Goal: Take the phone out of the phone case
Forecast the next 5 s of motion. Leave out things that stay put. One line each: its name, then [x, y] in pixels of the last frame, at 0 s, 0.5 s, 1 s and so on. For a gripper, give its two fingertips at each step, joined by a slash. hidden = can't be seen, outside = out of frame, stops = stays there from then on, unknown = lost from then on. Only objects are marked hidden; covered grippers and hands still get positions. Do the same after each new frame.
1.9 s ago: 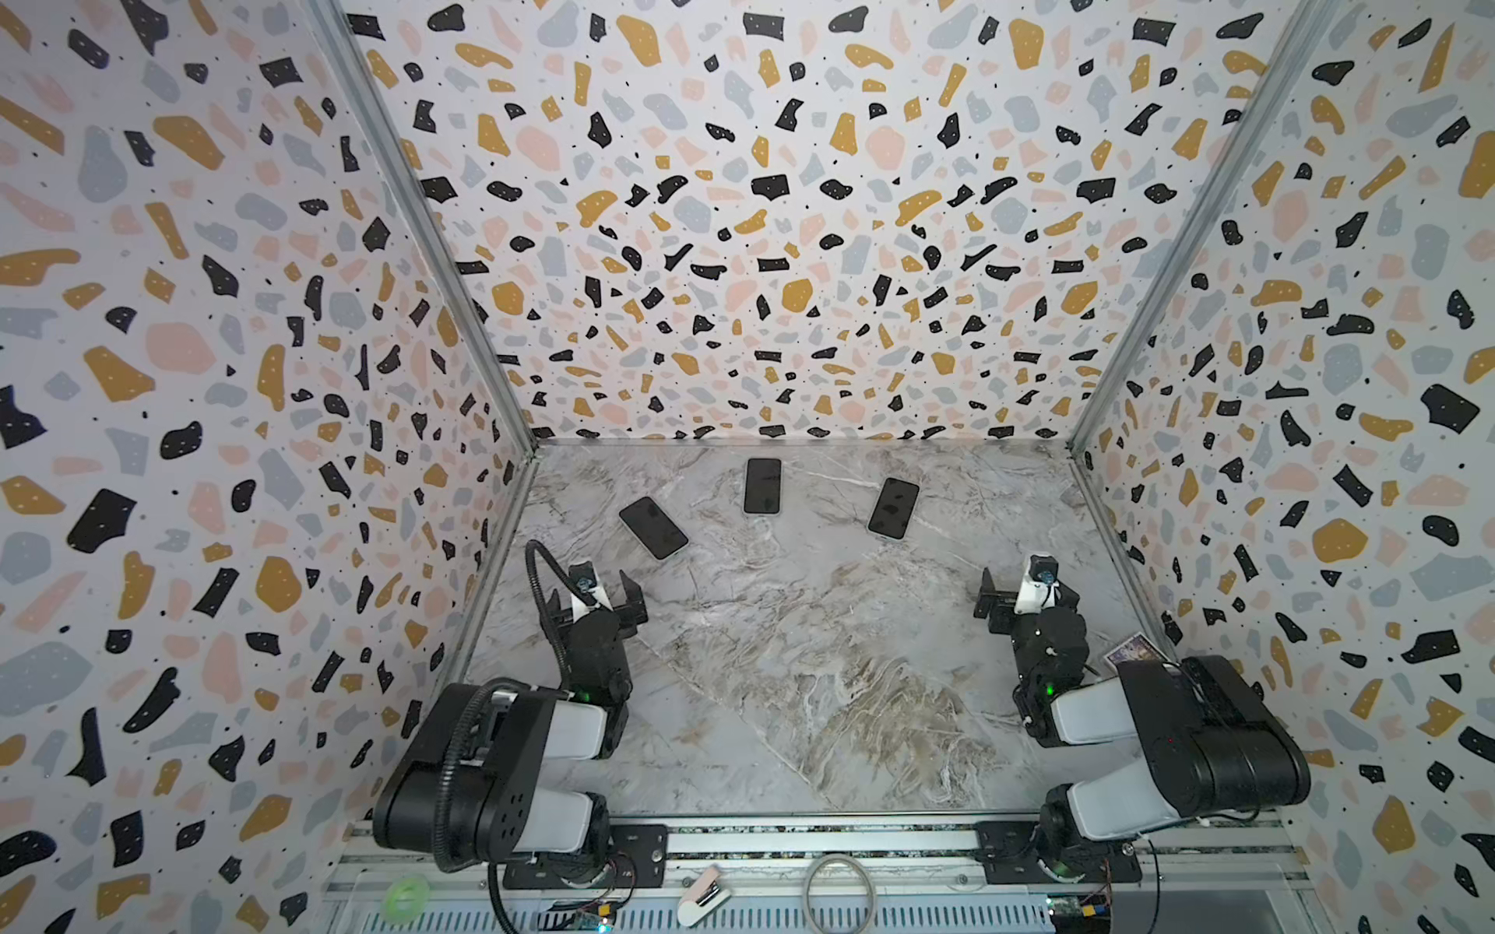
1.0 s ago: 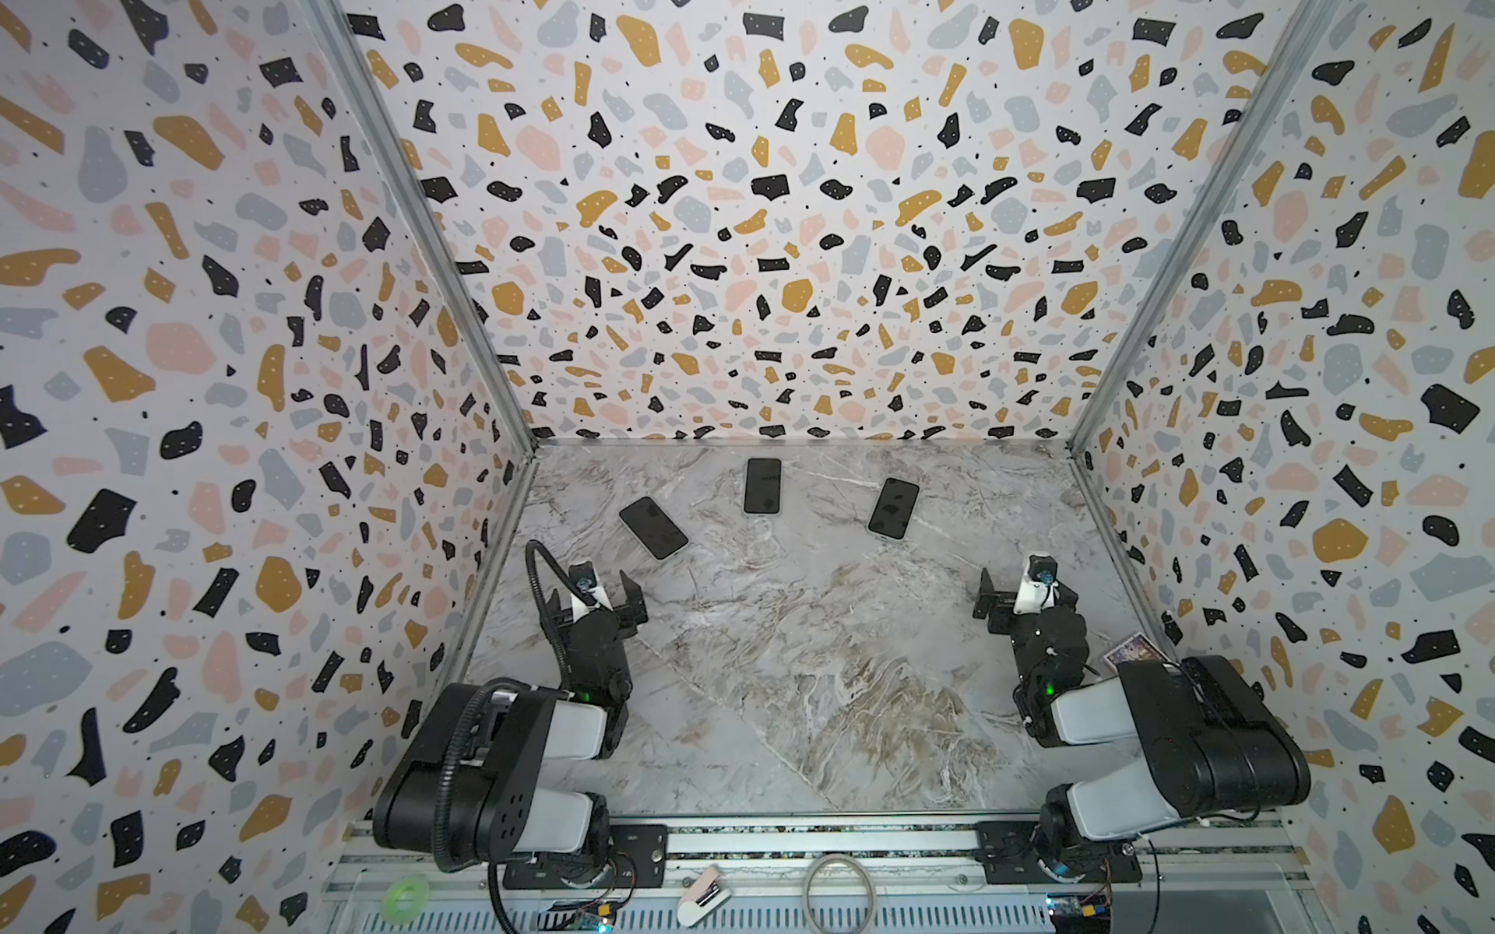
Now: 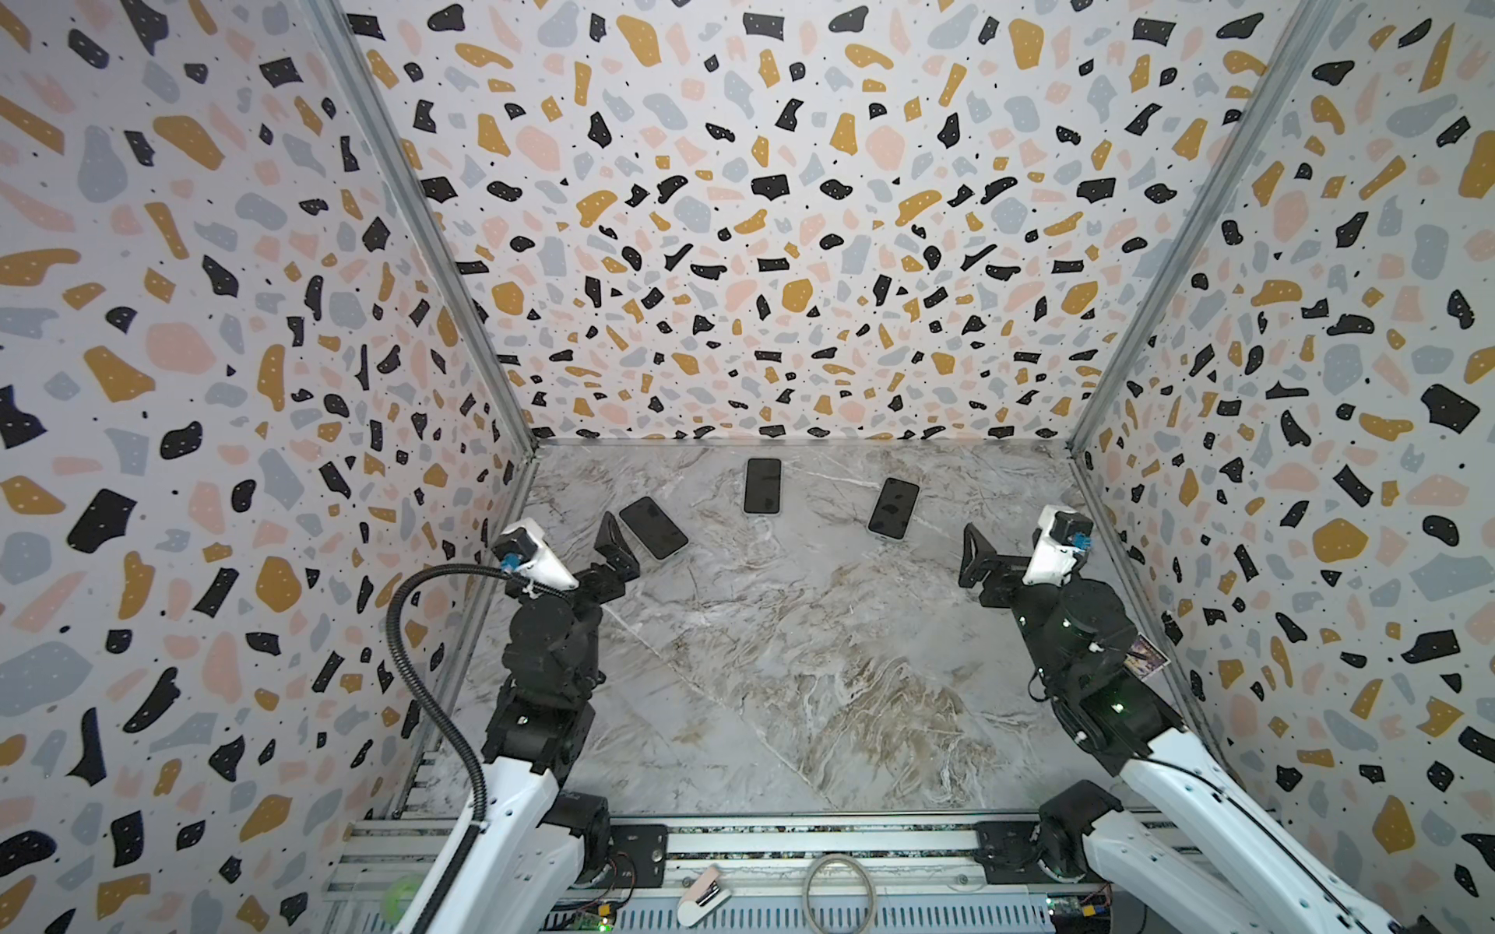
left gripper: [530, 530]/[607, 511] [574, 560]/[635, 544] [632, 552]/[669, 543] [645, 561]/[680, 555] [658, 570]/[692, 567] stops
right gripper: [969, 523]/[1042, 530] [978, 573]/[1044, 576] [960, 556]/[1003, 564] [922, 520]/[944, 540] [884, 484]/[885, 516] [864, 484]/[858, 515] stops

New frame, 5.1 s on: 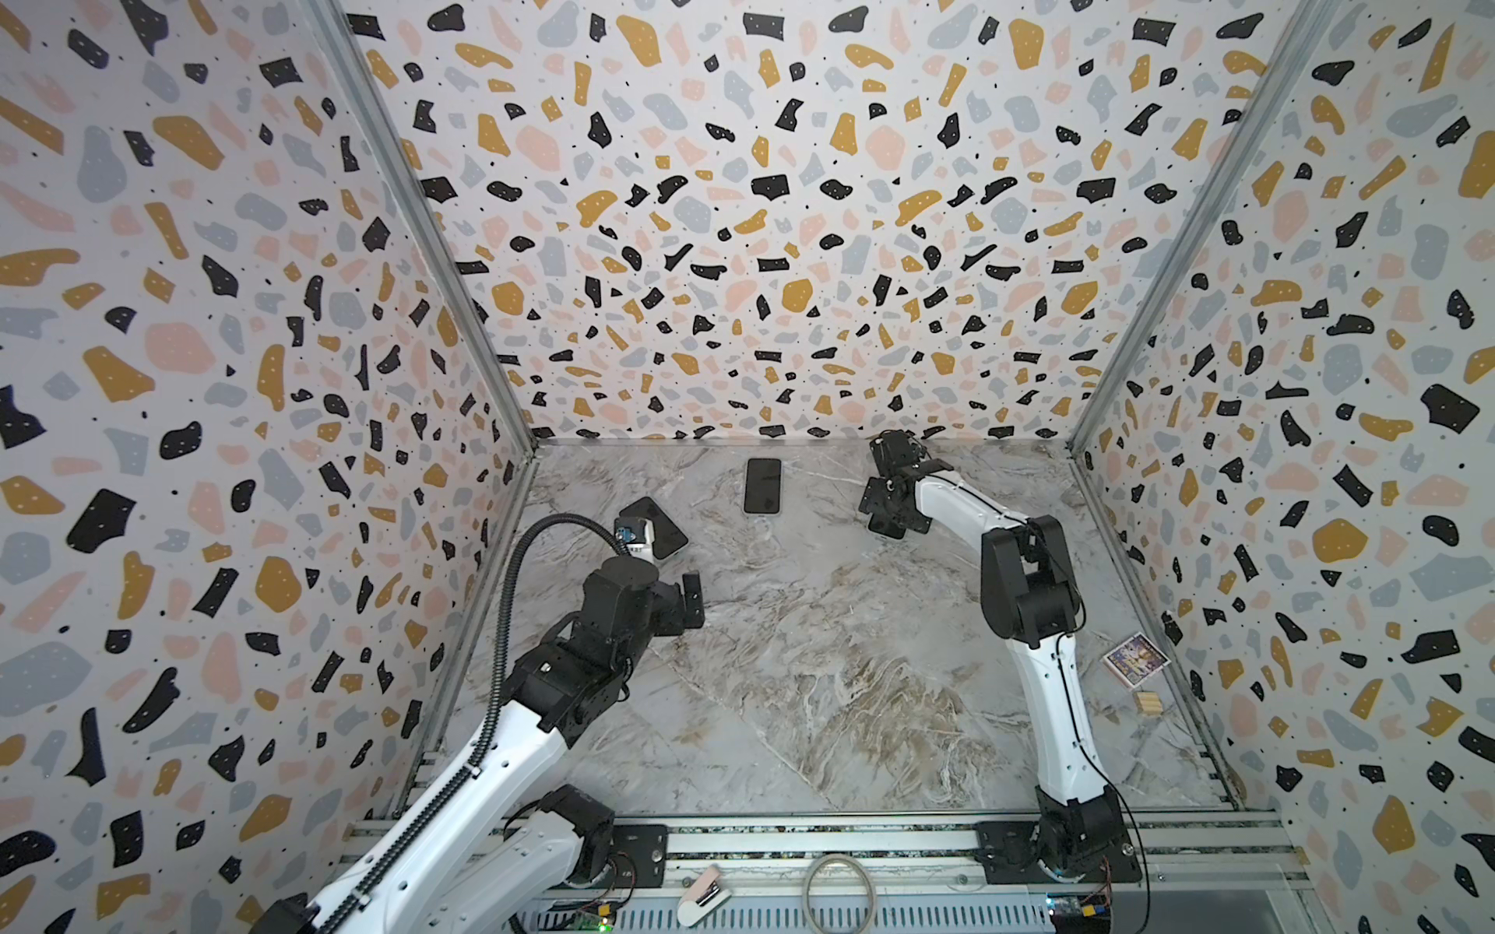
left gripper: [661, 574]/[694, 572] [661, 574]/[694, 572] [703, 574]/[726, 570] [716, 565]/[743, 563] [725, 558]/[756, 558] [719, 560]/[750, 560] [715, 563]/[745, 563] [715, 568]/[745, 568] [715, 572]/[745, 570] [715, 574]/[745, 571] [727, 568]/[759, 568]

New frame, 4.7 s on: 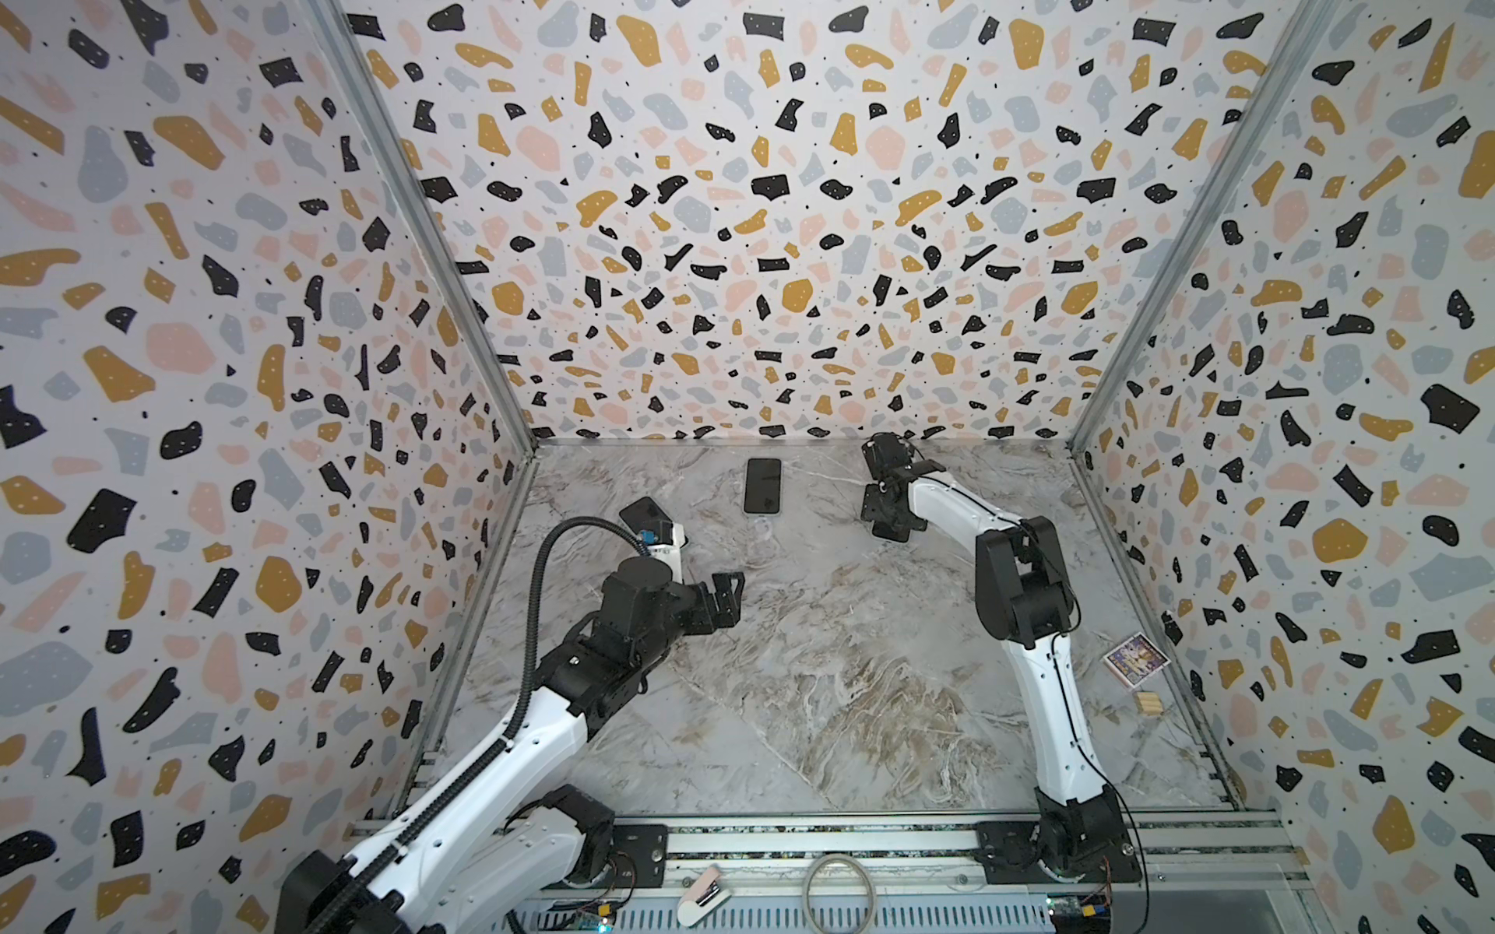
black phone in a light-edged case: [897, 514] [907, 540] [895, 554] [867, 559] [840, 563] [821, 572] [814, 578] [813, 581] [815, 580] [818, 578] [797, 552]
left gripper: [715, 574]/[745, 572] [735, 564]/[768, 565] [748, 558]/[783, 561] [757, 553]/[792, 558] [765, 548]/[800, 555] [773, 551]/[805, 556] [778, 555]/[806, 559] [782, 556]/[806, 562] [781, 556]/[799, 566] [779, 556]/[792, 568] [769, 535]/[780, 546]
right gripper: [867, 486]/[862, 518] [878, 516]/[875, 547] [869, 536]/[869, 564] [846, 549]/[851, 573] [822, 562]/[832, 582] [806, 576]/[818, 593] [799, 583]/[812, 599] [797, 585]/[811, 602] [798, 586]/[812, 602] [799, 585]/[813, 601] [824, 570]/[825, 584]

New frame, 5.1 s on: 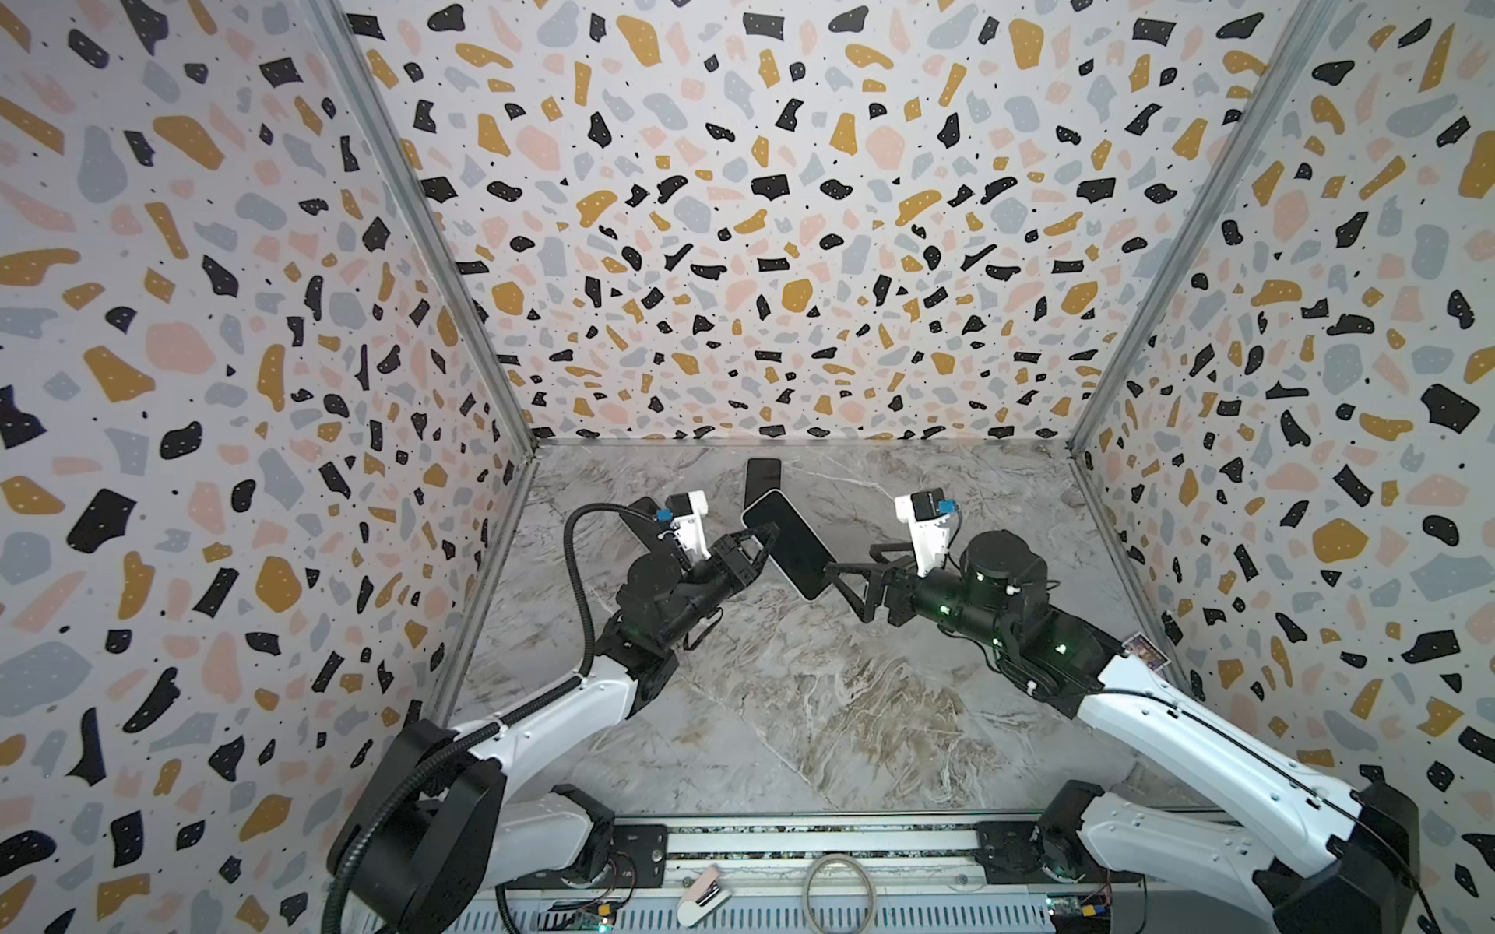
black phone in a light-edged case: [790, 544] [759, 533] [746, 535] [751, 545] [752, 548] [752, 549] [752, 549] [755, 550] [758, 548] [770, 553] [779, 548]
left gripper: [766, 528]/[776, 539] [731, 519]/[737, 533] [717, 522]/[721, 539] [722, 534]/[727, 550] [724, 537]/[729, 553] [724, 537]/[729, 553] [724, 537]/[729, 553] [727, 537]/[732, 555] [730, 534]/[735, 551] [742, 535]/[747, 550] [751, 526]/[755, 542]
right gripper: [832, 565]/[829, 579] [827, 583]/[823, 608] [818, 593]/[813, 621] [809, 592]/[802, 616] [804, 591]/[793, 610] [804, 591]/[792, 608] [804, 592]/[792, 606] [805, 595]/[792, 606] [806, 594]/[792, 606] [815, 599]/[803, 611] [853, 604]/[838, 633]

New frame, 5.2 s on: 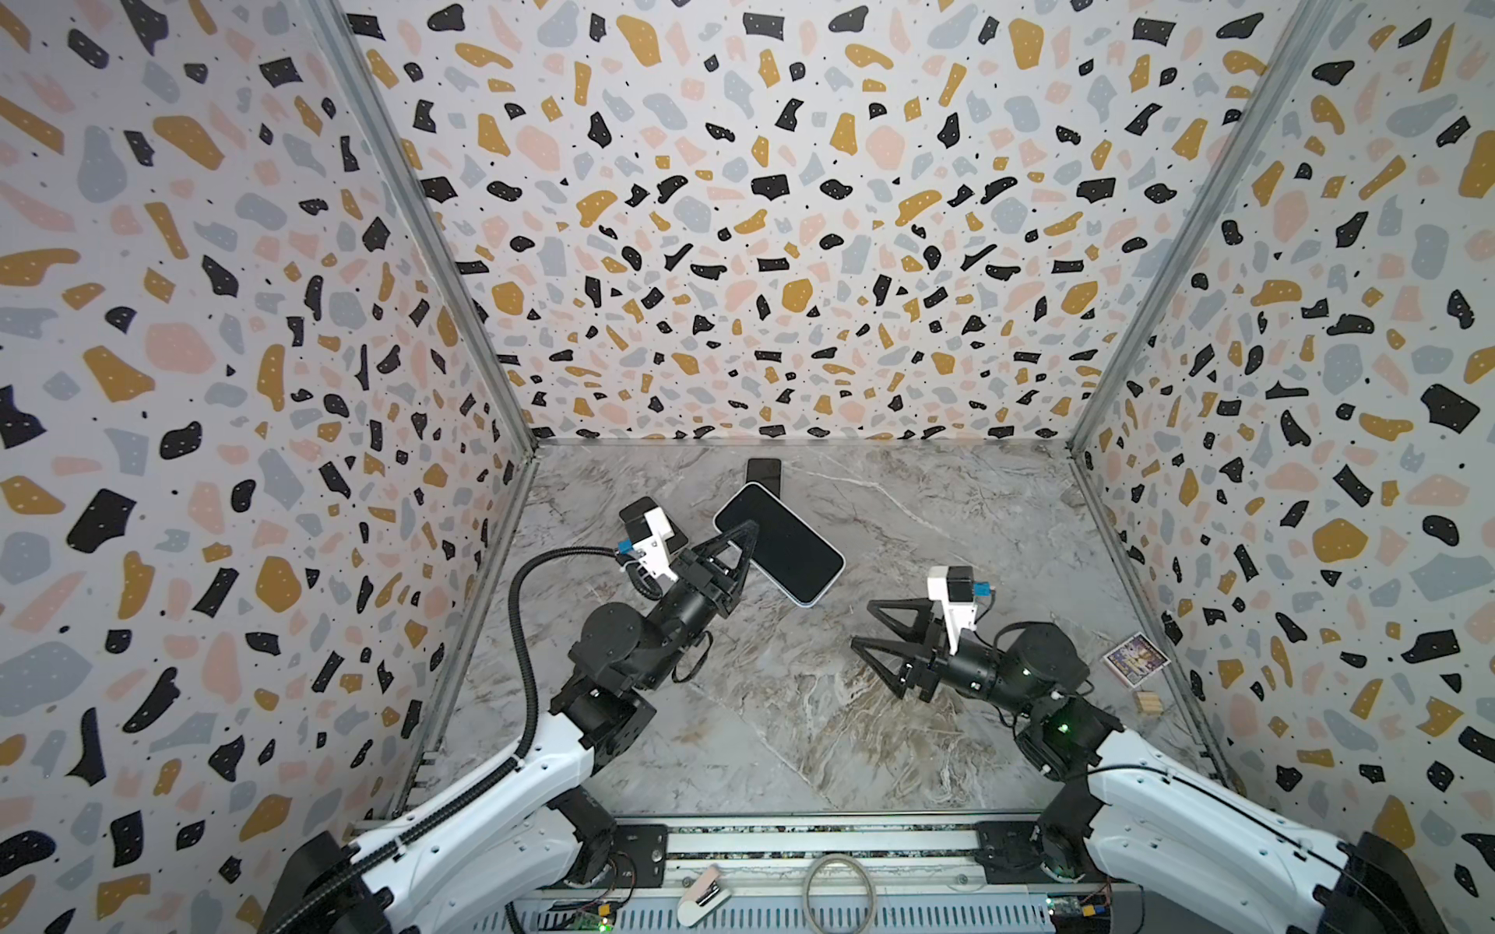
black phone in a light-edged case: [780, 544] [812, 546] [825, 550] [826, 552] [825, 550] [826, 549] [833, 528] [839, 506] stops
left gripper: [752, 521]/[757, 537] [789, 522]/[791, 536] [802, 524]/[805, 538] [805, 527]/[807, 539] [804, 525]/[807, 538] [805, 521]/[808, 535] [811, 497]/[813, 511] [816, 473]/[819, 487] stops
right gripper: [869, 605]/[853, 642] [895, 589]/[890, 624] [885, 583]/[882, 609] [883, 580]/[879, 602] [883, 581]/[877, 595] [885, 581]/[878, 593] [877, 578]/[872, 592] [870, 573]/[871, 593] [878, 565]/[887, 600] [889, 560]/[886, 585] [898, 547]/[892, 567]

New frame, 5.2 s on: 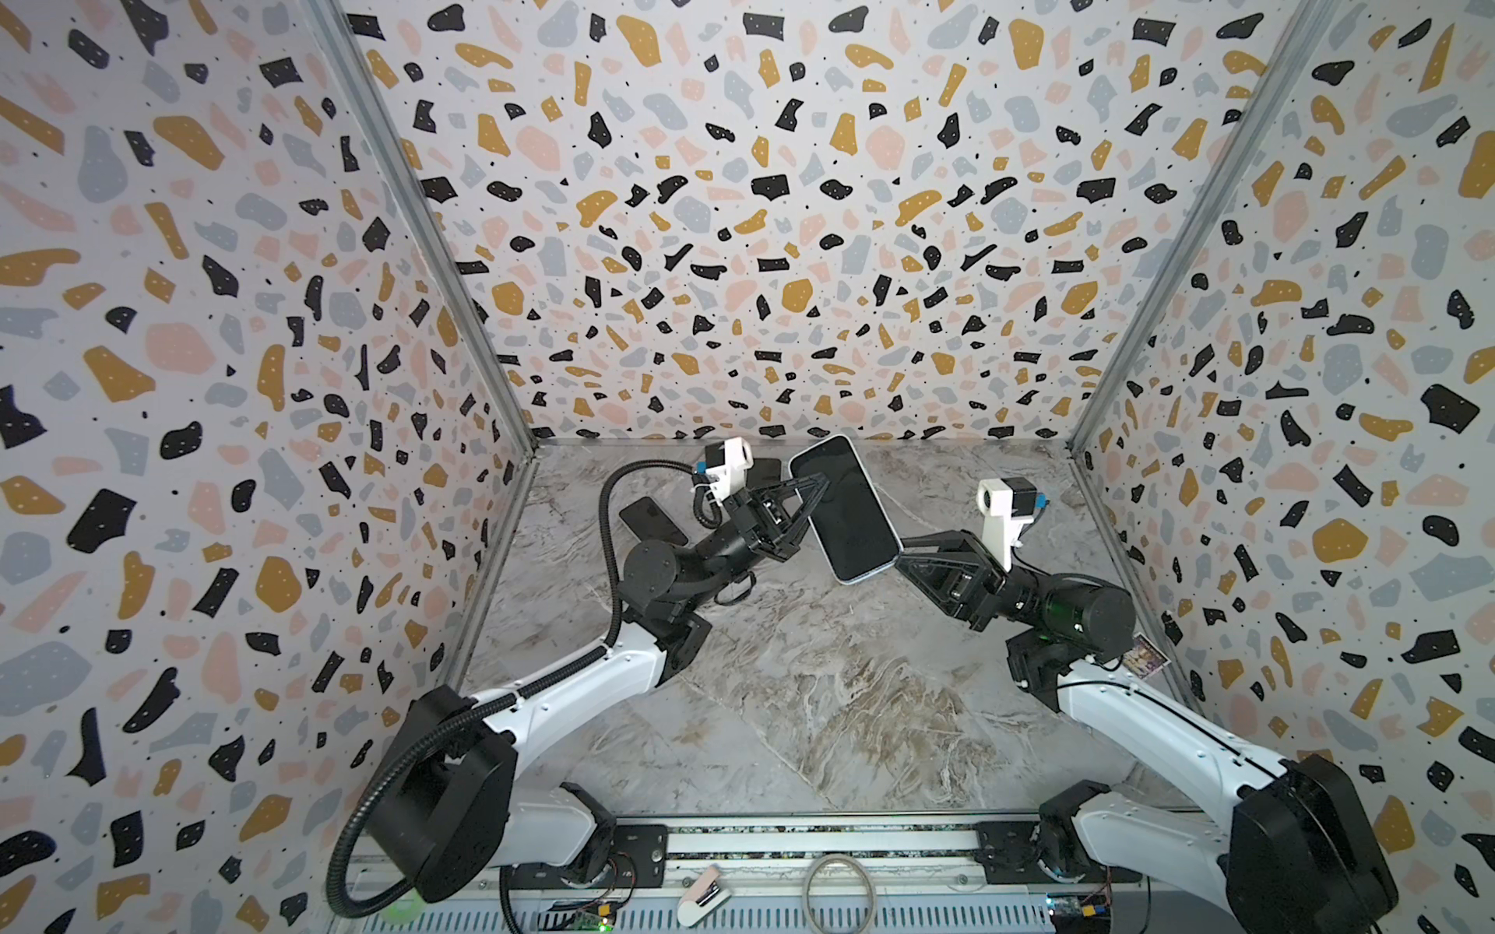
black phone in a light-edged case: [846, 509] [846, 507] [843, 503] [845, 506] [848, 515] [852, 524] [855, 532] [855, 533] [858, 535] [862, 537] [864, 553]
left gripper: [825, 476]/[825, 490] [825, 474]/[825, 488] [822, 470]/[823, 484] [825, 473]/[826, 487] [832, 481]/[830, 495] [838, 490]/[835, 504] [843, 497]/[839, 511] [844, 498]/[839, 512] [846, 500]/[842, 514] [850, 502]/[846, 516] [855, 521]/[850, 532]
right gripper: [902, 542]/[895, 560] [903, 544]/[895, 561] [903, 544]/[894, 559] [905, 549]/[909, 576] [899, 564]/[900, 588] [890, 580]/[883, 596] [883, 593]/[870, 602] [886, 593]/[875, 602] [891, 592]/[879, 602] [897, 588]/[883, 600] [906, 588]/[899, 609]

